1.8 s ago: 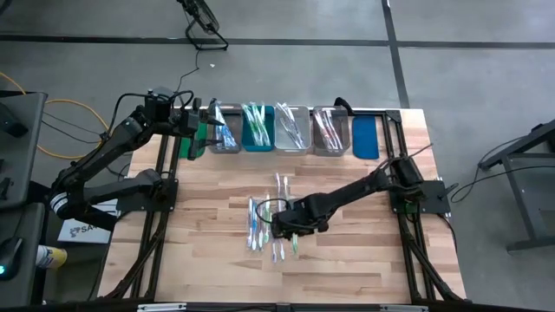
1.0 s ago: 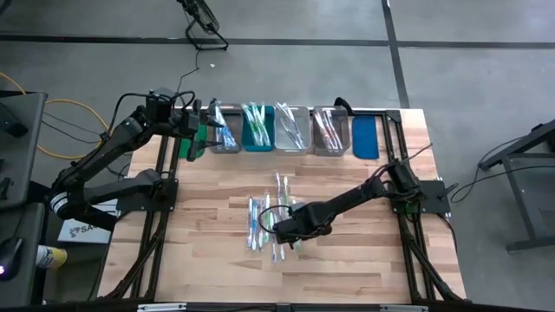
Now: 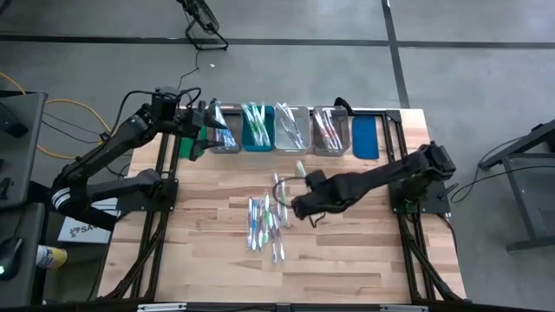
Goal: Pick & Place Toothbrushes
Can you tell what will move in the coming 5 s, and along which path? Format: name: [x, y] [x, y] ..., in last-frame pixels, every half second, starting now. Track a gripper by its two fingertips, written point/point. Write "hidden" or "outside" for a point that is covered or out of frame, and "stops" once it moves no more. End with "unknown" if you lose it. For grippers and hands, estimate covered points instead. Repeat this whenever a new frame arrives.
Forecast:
wrapped green toothbrush: [307, 188] [302, 147] [279, 141] [261, 140] [257, 139] [256, 136] [256, 130] [258, 124] stops
robot's left gripper: [226, 129]/[224, 144] [243, 131]/[240, 144] [253, 130]/[251, 144] [254, 121]/[252, 135] [253, 125]/[253, 130] [253, 128]/[253, 128] [253, 114]/[253, 114] [260, 111]/[260, 111] [255, 114]/[257, 115] [248, 106]/[255, 110] [246, 99]/[248, 107]
robot's right gripper: [313, 199]/[313, 198] [307, 162]/[307, 162] [277, 143]/[277, 143] [264, 143]/[264, 143] [261, 145]/[261, 145] [265, 145]/[267, 142] [290, 130]/[296, 121] [295, 132]/[303, 124] [297, 132]/[304, 124] [298, 133]/[306, 124] [304, 138]/[314, 134]

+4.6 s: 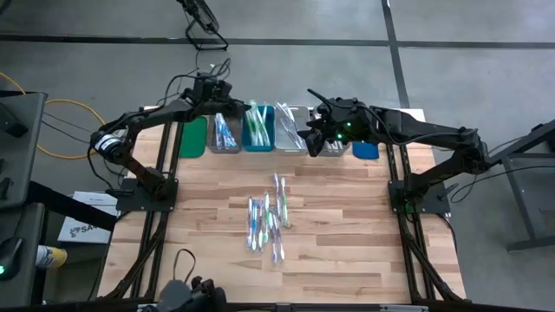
wrapped pale green toothbrush: [285, 202] [285, 202] [285, 202] [285, 202] [285, 202] [287, 202] [292, 197] [302, 175] [310, 141] [295, 132] [280, 123]
robot's left gripper: [246, 104]/[252, 107] [244, 101]/[246, 108] [229, 106]/[230, 115] [226, 112]/[226, 122] [225, 114]/[225, 123] [225, 114]/[225, 123] [225, 114]/[225, 123] [225, 114]/[225, 123] [239, 119]/[239, 128] [266, 131]/[264, 141] [278, 130]/[275, 145]
robot's right gripper: [298, 133]/[307, 125] [304, 142]/[315, 138] [290, 171]/[302, 167] [287, 190]/[299, 188] [281, 194]/[293, 192] [283, 199]/[291, 198] [290, 200]/[291, 200] [301, 171]/[302, 171] [308, 139]/[308, 138] [289, 115]/[290, 115] [278, 115]/[279, 115]

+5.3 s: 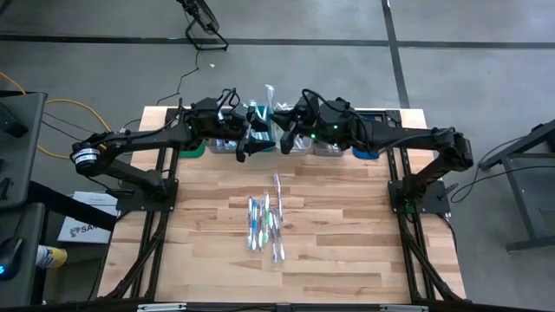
wrapped pale green toothbrush: [271, 117] [268, 122] [269, 122] [269, 124] [268, 119] [263, 111] [260, 113] [257, 115] [257, 119] [259, 123] [259, 124]
robot's left gripper: [278, 129]/[275, 143] [278, 129]/[275, 142] [276, 136]/[276, 137] [276, 137]/[276, 138] [274, 130]/[274, 131] [263, 118]/[263, 119] [250, 114]/[251, 115] [245, 117]/[246, 117] [251, 127]/[252, 127] [250, 132]/[255, 134] [245, 125]/[254, 128]
robot's right gripper: [271, 114]/[272, 114] [270, 118]/[270, 118] [270, 120]/[271, 119] [269, 124]/[274, 118] [289, 124]/[297, 115] [306, 124]/[316, 116] [309, 124]/[319, 117] [310, 122]/[321, 115] [310, 122]/[321, 115] [310, 122]/[321, 115] [313, 125]/[324, 119]

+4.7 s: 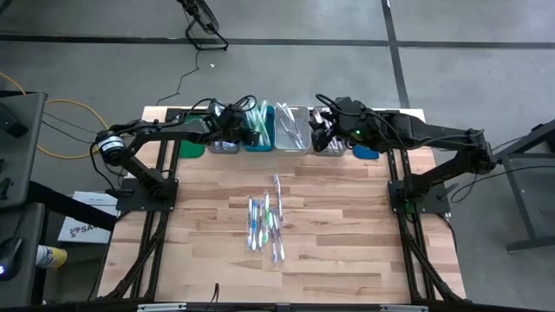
wrapped purple toothbrush: [279, 199] [279, 199] [279, 199] [279, 199] [279, 199] [279, 199] [279, 199] [280, 199] [282, 184] [285, 151] [288, 121]
robot's left gripper: [249, 133]/[256, 136] [245, 120]/[254, 125] [251, 112]/[255, 123] [247, 116]/[248, 130] [246, 130]/[243, 145] [246, 134]/[242, 148] stops
robot's right gripper: [310, 122]/[321, 115] [315, 128]/[327, 123] [310, 143]/[322, 140] [295, 162]/[307, 160] [278, 188]/[290, 187] [277, 195]/[288, 194] [279, 196]/[286, 195] [281, 198]/[282, 198] [283, 188]/[283, 188] [287, 149]/[287, 149] [285, 118]/[285, 118]

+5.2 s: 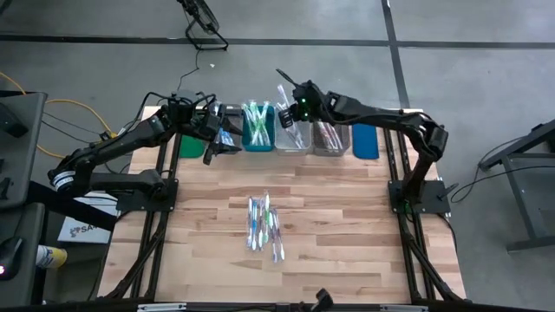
wrapped purple toothbrush: [289, 112] [288, 122] stops
wrapped purple toothbrush: [279, 235] [279, 235] [279, 235] [279, 235] [279, 235] [279, 235] [279, 235] [280, 235] [281, 235] [281, 236] [289, 223]
robot's left gripper: [245, 136]/[241, 149] [245, 132]/[243, 146] [245, 132]/[243, 146] [245, 135]/[242, 148] [245, 136]/[241, 150] [242, 140]/[237, 154] [221, 144]/[217, 160] [213, 145]/[211, 160] stops
robot's right gripper: [288, 111]/[288, 111] [287, 121]/[287, 121] [289, 125]/[292, 124] [287, 136]/[295, 135] [285, 178]/[293, 176] [286, 206]/[295, 203] [287, 222]/[296, 220] [278, 232]/[286, 229] [275, 237]/[282, 234] [279, 236]/[279, 236] [290, 229]/[290, 229]

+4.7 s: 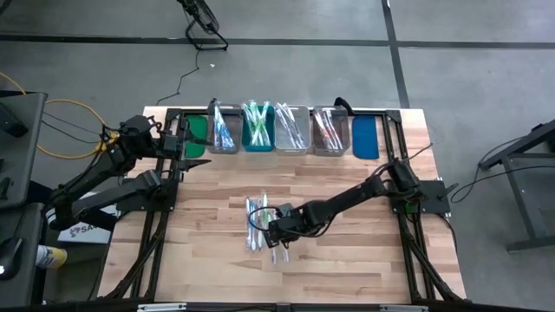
wrapped purple toothbrush: [282, 236] [294, 215] [293, 179] [290, 145] [292, 114] [290, 118] [290, 123] stops
robot's right gripper: [281, 237]/[281, 237] [294, 216]/[294, 216] [293, 180]/[293, 180] [290, 144]/[290, 144] [291, 114]/[291, 114] [291, 118]/[291, 117] [292, 124]/[293, 123] [290, 132]/[298, 129] [289, 139]/[296, 135] [297, 160]/[305, 155] [301, 189]/[309, 183]

